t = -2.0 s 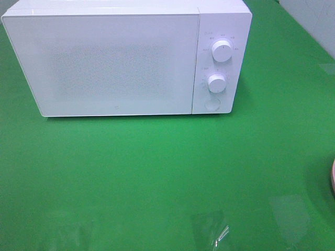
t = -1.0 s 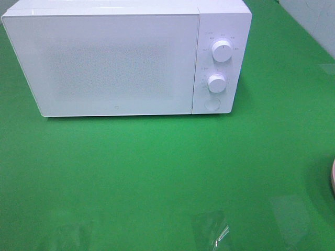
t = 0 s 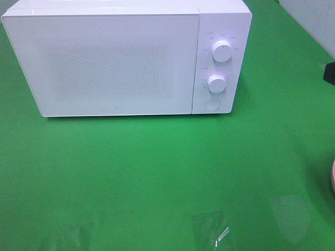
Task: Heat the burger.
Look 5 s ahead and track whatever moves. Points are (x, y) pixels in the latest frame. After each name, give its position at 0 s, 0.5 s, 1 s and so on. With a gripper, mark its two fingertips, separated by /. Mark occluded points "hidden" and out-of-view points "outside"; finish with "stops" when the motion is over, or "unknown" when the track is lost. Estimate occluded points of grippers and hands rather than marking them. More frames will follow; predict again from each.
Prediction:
black robot gripper: (325, 72)/(326, 76) (289, 68)/(291, 72) (269, 68)/(271, 70) (243, 84)/(246, 84) (229, 96)/(232, 96) (218, 104)/(221, 104) (223, 96)/(226, 98) (231, 101)/(231, 104) (220, 115)/(220, 118) (217, 116)/(217, 119) (214, 109)/(214, 112)

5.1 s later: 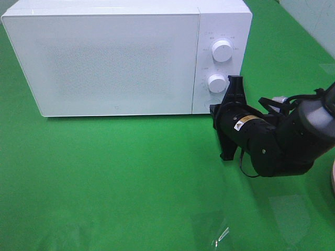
white microwave door: (105, 65) (105, 65) (105, 65) (105, 69) (105, 73) (89, 90) (70, 110) (66, 114) stops
black robot gripper: (213, 107)/(213, 110) (210, 103)/(210, 106) (214, 104)/(214, 107) (212, 103)/(212, 106) (211, 102)/(211, 105) (211, 102)/(211, 105) (211, 102)/(211, 105) (211, 119)/(211, 122) (222, 129)/(223, 132) (234, 137)/(237, 139) (267, 159)/(276, 160)

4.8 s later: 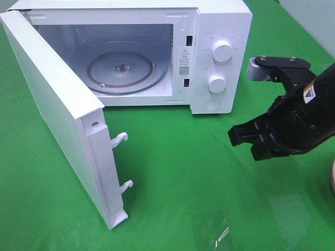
black robot gripper: (254, 153)/(259, 155) (288, 167)/(301, 167) (322, 163)/(334, 163) (325, 167)/(334, 166) (320, 183)/(334, 181) (318, 194)/(334, 190) (319, 201)/(334, 195) (328, 201)/(334, 197) (334, 189)/(334, 187) (334, 175)/(334, 173) (334, 175)/(334, 173)

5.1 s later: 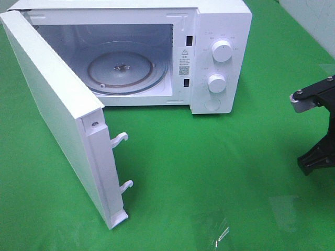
pink plate: hidden hidden hidden (325, 151) (333, 143) (305, 142) (275, 140) (243, 133) (231, 130) (214, 133) (208, 152)
burger with lettuce: hidden hidden hidden (334, 132) (334, 129) (306, 120) (273, 111) (232, 100) (216, 98) (195, 107) (190, 126)
black robot gripper: (334, 175)/(334, 173) (334, 189)/(334, 186) (334, 192)/(334, 187) (322, 187)/(323, 180) (334, 183)/(334, 177) (321, 180)/(321, 173) (303, 176)/(304, 169) (277, 169)/(278, 162) (270, 162)/(271, 154) (260, 160)/(263, 154) (258, 175)/(261, 169)

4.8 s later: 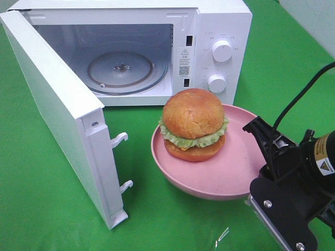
pink plate: (213, 151) (202, 155) (190, 134) (178, 113) (158, 103) (140, 95) (131, 94) (126, 85) (123, 76) (128, 73) (129, 72)
burger with lettuce: (193, 125) (185, 127) (175, 108) (165, 90) (148, 80) (133, 71) (122, 73) (118, 63) (116, 53) (122, 52) (124, 52)
black robot gripper: (262, 174)/(264, 167) (252, 177)/(255, 171) (236, 153)/(239, 147) (219, 130)/(222, 124) (196, 120)/(199, 114) (171, 110)/(173, 104) (156, 108)/(158, 102) (146, 100)/(148, 95) (137, 93)/(138, 87) (137, 88)/(137, 83) (136, 87)/(137, 81)

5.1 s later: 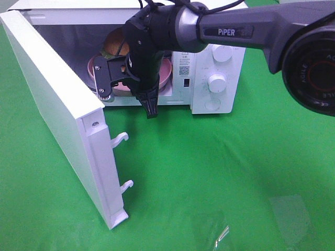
pink plate: (129, 72) (127, 68) (126, 65) (127, 68) stops
black robot gripper: (136, 87)/(137, 81) (133, 84)/(133, 78) (130, 82)/(131, 76) (131, 87)/(131, 77) (131, 91)/(132, 75) (133, 95)/(134, 70) (141, 102)/(143, 74) (163, 102)/(166, 75) (187, 102)/(193, 74) (255, 107)/(264, 81) outside

